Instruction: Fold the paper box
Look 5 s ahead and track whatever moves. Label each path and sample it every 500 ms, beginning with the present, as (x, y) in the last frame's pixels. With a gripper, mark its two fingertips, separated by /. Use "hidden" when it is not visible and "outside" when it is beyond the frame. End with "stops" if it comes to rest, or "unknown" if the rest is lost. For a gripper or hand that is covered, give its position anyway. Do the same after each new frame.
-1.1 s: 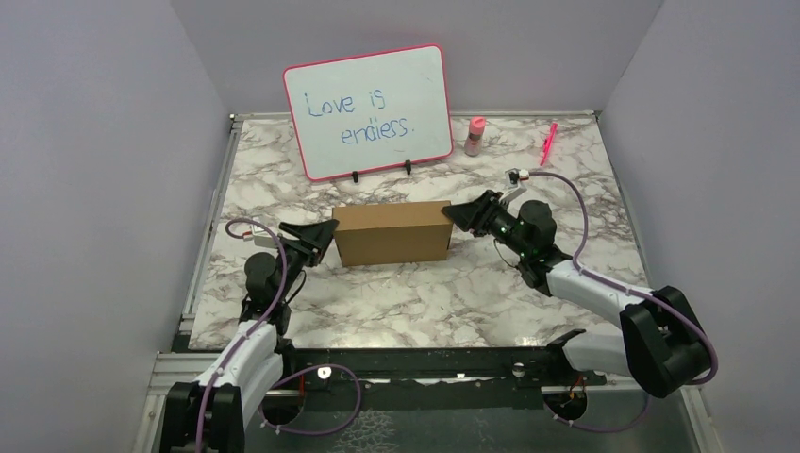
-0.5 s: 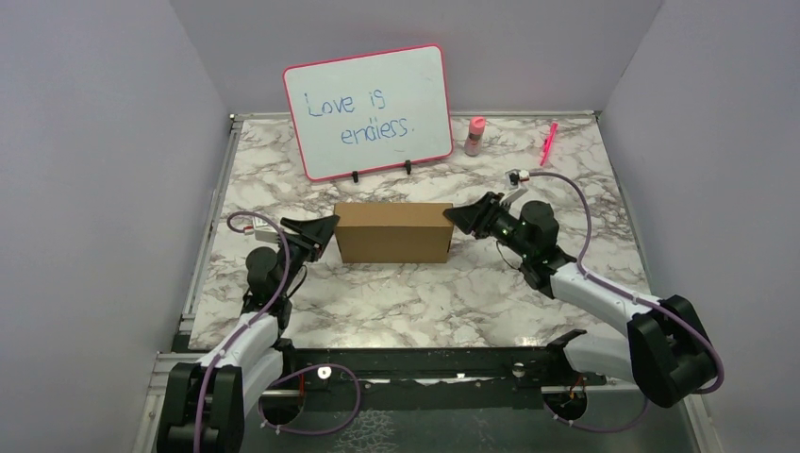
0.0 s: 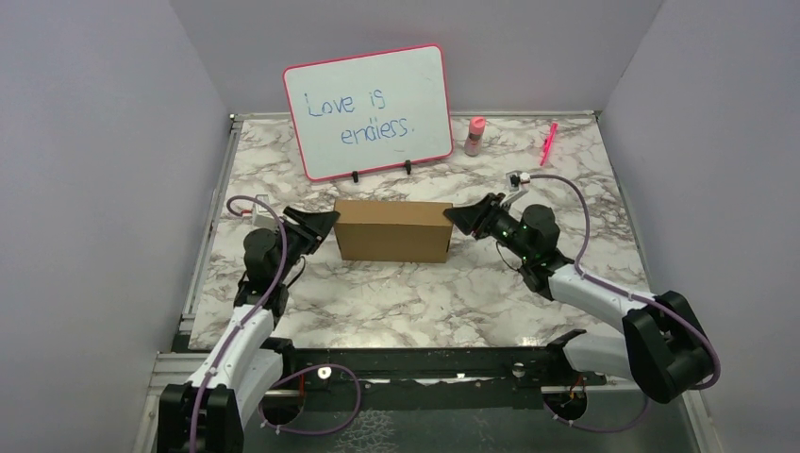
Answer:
brown cardboard box: (392, 230) (390, 230) (388, 229) (388, 229) (387, 231) (387, 233) (390, 232) (405, 224) (411, 233) stops
robot's left gripper: (330, 220)/(336, 213) (322, 207)/(333, 200) (292, 188)/(323, 181) (271, 211)/(310, 207) (264, 211)/(304, 206) (262, 212)/(303, 206) (256, 212)/(297, 205) (252, 213)/(294, 205) (252, 214)/(294, 205) (253, 214)/(294, 206) (267, 212)/(308, 208)
robot's right gripper: (446, 213)/(452, 212) (437, 213)/(450, 210) (428, 202)/(449, 183) (399, 226)/(407, 192) (385, 229)/(389, 195) (383, 235)/(386, 208) (391, 242)/(391, 215) (402, 239)/(402, 215) (414, 268)/(415, 231) (416, 281)/(425, 244) (450, 199)/(484, 187)

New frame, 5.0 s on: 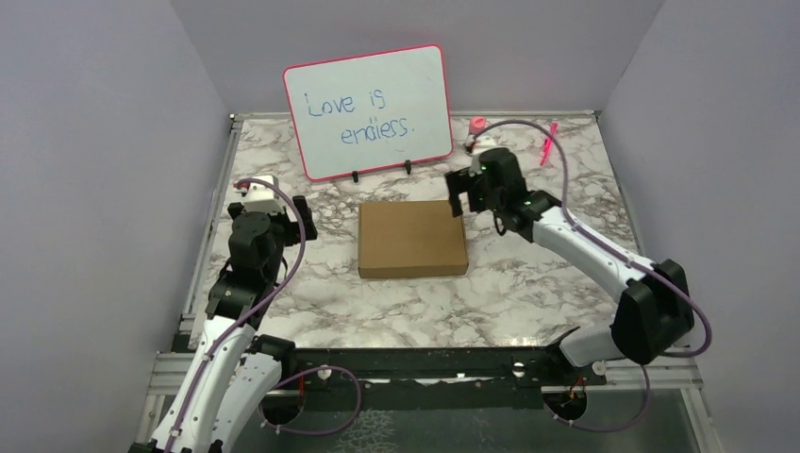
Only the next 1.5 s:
robot's left gripper: (268, 212)/(308, 208) (267, 209)/(307, 205) (248, 212)/(290, 206) (239, 212)/(281, 202)
robot's right gripper: (452, 198)/(487, 187) (542, 187)/(582, 198) (564, 203)/(605, 214) (566, 203)/(607, 214)

